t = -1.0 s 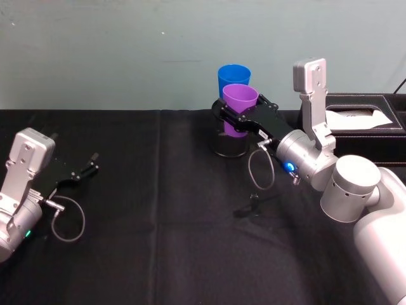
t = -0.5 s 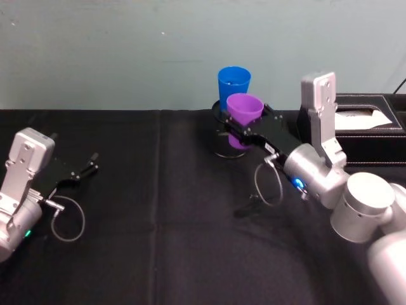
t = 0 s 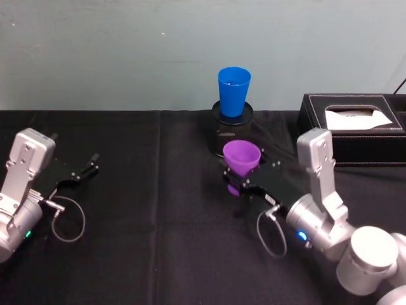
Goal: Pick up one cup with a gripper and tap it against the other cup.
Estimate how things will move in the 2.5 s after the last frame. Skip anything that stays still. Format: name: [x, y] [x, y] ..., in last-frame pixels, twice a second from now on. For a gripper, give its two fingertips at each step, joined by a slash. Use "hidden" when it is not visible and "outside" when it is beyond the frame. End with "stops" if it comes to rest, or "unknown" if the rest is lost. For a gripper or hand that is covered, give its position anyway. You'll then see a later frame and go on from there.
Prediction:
purple plastic cup: [240, 166] [240, 180] [237, 184] stops
robot's right gripper: [222, 165]/[244, 152] [221, 177]/[243, 164] [219, 172]/[250, 154] [264, 132]/[301, 123] [276, 145]/[312, 137] [275, 145]/[311, 138]

